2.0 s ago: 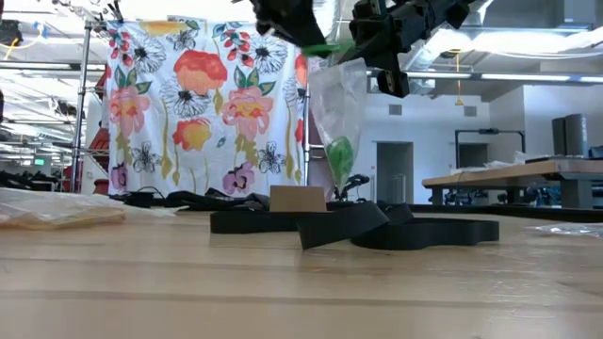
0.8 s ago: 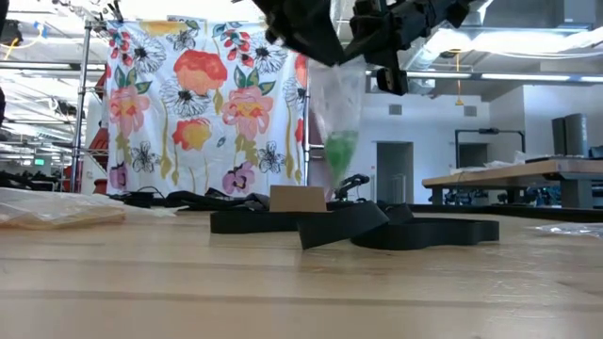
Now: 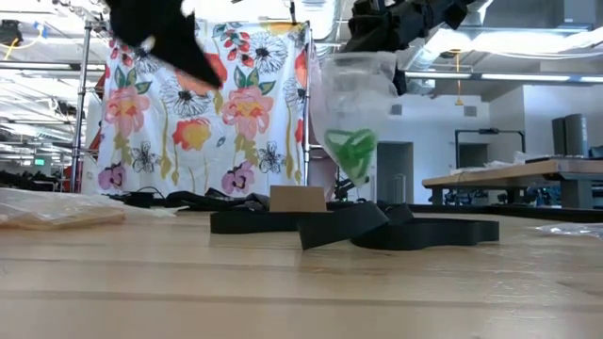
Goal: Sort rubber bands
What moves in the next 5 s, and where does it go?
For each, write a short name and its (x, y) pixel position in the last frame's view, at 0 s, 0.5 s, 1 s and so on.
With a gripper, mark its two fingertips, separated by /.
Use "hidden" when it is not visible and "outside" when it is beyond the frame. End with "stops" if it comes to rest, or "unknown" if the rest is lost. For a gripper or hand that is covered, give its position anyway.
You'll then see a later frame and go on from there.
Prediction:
clear zip bag: (355, 113) (363, 30) hidden hidden (435, 207) (435, 207) (435, 207) (439, 209) (439, 209) (439, 209) (452, 208)
green rubber band: (351, 148) (351, 66) hidden hidden (433, 211) (433, 211) (433, 211) (434, 211) (434, 211) (434, 211) (441, 211)
bunch of green rubber bands: (354, 159) (352, 76) hidden hidden (435, 213) (435, 213) (435, 213) (437, 213) (437, 213) (437, 213) (444, 213)
robot's left gripper: (219, 76)/(222, 81) (293, 52)/(298, 45) (336, 16)/(349, 16) (355, 25)/(372, 31) (349, 14)/(367, 21) (317, 62)/(332, 75) (344, 160)/(356, 160) (328, 144)/(342, 140) (280, 139)/(290, 127) (281, 140)/(291, 127) (279, 147)/(289, 134)
robot's right gripper: (335, 61)/(335, 61) outside outside outside outside (398, 83)/(401, 93) (402, 182)/(409, 186) (409, 207)/(410, 207) (401, 158)/(403, 159) (385, 179)/(380, 176) (391, 218)/(377, 205)

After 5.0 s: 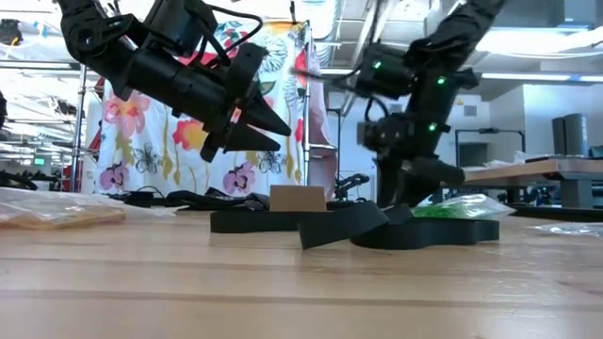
clear zip bag: (452, 208) (458, 206) (420, 169) (382, 132) (374, 131) (367, 130) (361, 129) (359, 127) (357, 125) (360, 126) (363, 125)
green rubber band: (441, 211) (435, 208) (400, 176) (365, 144) (357, 146) (349, 148) (343, 148) (342, 143) (342, 142) (334, 143) (329, 145)
bunch of green rubber bands: (444, 213) (438, 211) (401, 184) (365, 156) (358, 159) (352, 161) (347, 162) (346, 157) (345, 156) (340, 158) (338, 160)
robot's left gripper: (279, 147)/(289, 134) (277, 150)/(287, 137) (304, 96)/(307, 74) (344, 38)/(352, 20) (343, 62)/(352, 52) (335, 72)/(345, 63) (337, 56)/(342, 41) (338, 52)/(345, 36) (356, 64)/(365, 50) (356, 66)/(357, 65) (353, 70)/(353, 70)
robot's right gripper: (391, 218)/(377, 205) (399, 210)/(399, 210) (413, 124)/(413, 124) (395, 88)/(395, 88) (374, 72)/(374, 72) (375, 75)/(375, 75) (373, 83)/(373, 83) (370, 76)/(370, 76) (370, 76)/(370, 76) (370, 75)/(370, 75) (378, 43)/(374, 42)

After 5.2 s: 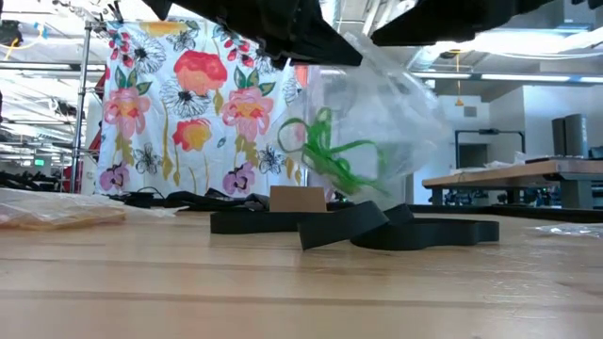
green rubber band: (329, 147) (333, 147) (334, 147) (334, 147) (336, 147) (338, 148) (339, 153) (341, 154) (341, 155) (339, 155) (333, 148)
robot's left gripper: (359, 62)/(359, 62) (361, 57)/(361, 57) (361, 55)/(361, 55) (362, 54)/(362, 54) (361, 56)/(361, 56) (359, 60)/(360, 59) (356, 40)/(366, 36) (355, 37)/(366, 33) (356, 37)/(363, 34) (361, 34)/(361, 34) (355, 19)/(355, 19)
robot's right gripper: (373, 38)/(371, 39) (361, 35)/(358, 40) (359, 36)/(357, 39) (359, 37)/(357, 39) (358, 37)/(358, 39) (358, 38)/(358, 38) (359, 43)/(359, 43) stops

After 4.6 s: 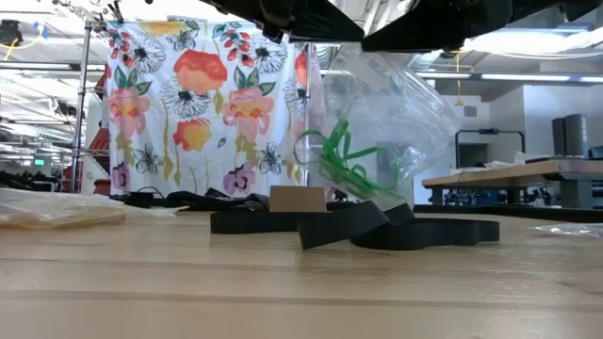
clear zip bag: (369, 126) (358, 120) (367, 126) (365, 126) (364, 126) (364, 128) (364, 129) (362, 128) (357, 126) (336, 115) (312, 95)
green rubber band: (339, 155) (332, 146) (339, 160) (339, 161) (338, 161) (339, 162) (339, 163) (337, 163) (331, 159) (315, 144) (286, 114)
bunch of green rubber bands: (347, 168) (340, 160) (347, 171) (347, 174) (347, 174) (347, 175) (348, 175) (346, 174) (341, 171) (321, 156) (294, 128)
robot's left gripper: (361, 34)/(361, 33) (354, 16)/(354, 16) outside (348, 15)/(348, 15) (347, 31)/(357, 25) (360, 54)/(371, 47) (360, 50)/(371, 45) (364, 43)/(365, 43) (362, 39)/(362, 39) (359, 15)/(359, 15) outside
robot's right gripper: (361, 47)/(361, 48) (361, 47)/(361, 47) (364, 61)/(364, 61) (364, 57)/(363, 57) (363, 56)/(363, 56) (363, 55)/(363, 56) (364, 55)/(363, 55) (364, 56)/(364, 56) (365, 63)/(365, 63) (367, 67)/(367, 67) (370, 73)/(369, 73)

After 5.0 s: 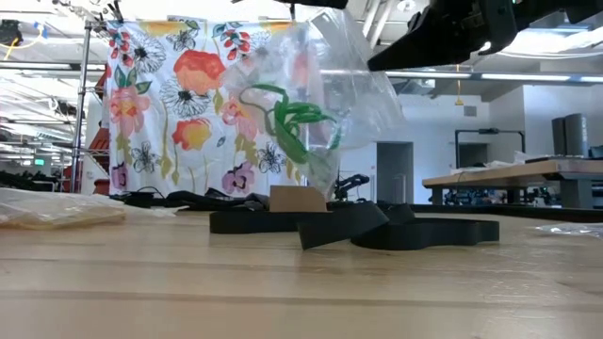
clear zip bag: (314, 97) (289, 63) (291, 74) (295, 89) (299, 103) (301, 100) (249, 83) (168, 83) (104, 107) (39, 130) (10, 155)
green rubber band: (287, 116) (268, 85) (278, 100) (290, 119) (303, 138) (303, 134) (238, 111) hidden hidden hidden hidden
bunch of green rubber bands: (295, 130) (277, 97) (288, 111) (301, 127) (314, 144) (317, 140) (251, 118) hidden hidden hidden hidden
robot's left gripper: outside outside outside outside (337, 46)/(350, 51) (341, 49)/(341, 49) (330, 51)/(330, 51) outside outside outside outside
robot's right gripper: (370, 73)/(369, 73) (373, 80)/(372, 80) (372, 78)/(371, 78) (371, 78)/(370, 78) (372, 82)/(372, 82) (373, 82)/(372, 82) (378, 54)/(381, 45) (406, 49)/(409, 38) (385, 78)/(387, 70) (383, 96)/(385, 88) (385, 94)/(387, 87)

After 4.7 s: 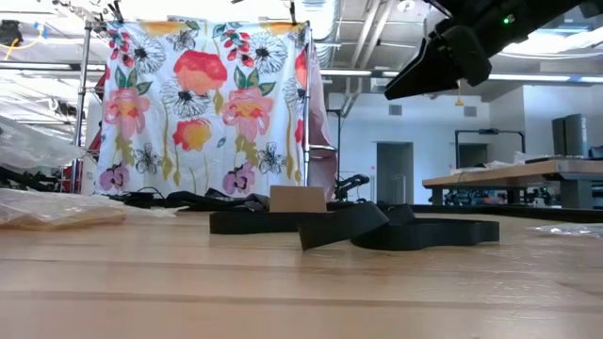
clear zip bag: (9, 141) (11, 167) (13, 192) (6, 200) (0, 198) stops
clear zip bag with white print: (582, 230) (582, 230) (582, 230) (582, 230) (582, 230) (582, 230) (582, 230) (558, 210) (497, 162) (436, 114) (401, 100)
robot's left gripper: outside outside (26, 166)/(17, 154) (11, 141)/(2, 130) (119, 38)/(117, 20) (260, 21)/(260, 6) (293, 39)/(293, 30) (298, 26)/(296, 17) (299, 27)/(297, 17) (297, 12)/outside outside
robot's right gripper: (385, 94)/(387, 87) (385, 94)/(387, 87) (385, 95)/(387, 87) (385, 95)/(387, 88) (392, 89)/(392, 82) (515, 162)/(508, 158) (581, 229)/(560, 208) outside/(590, 199) outside/(596, 230) (500, 136)/(500, 136) outside

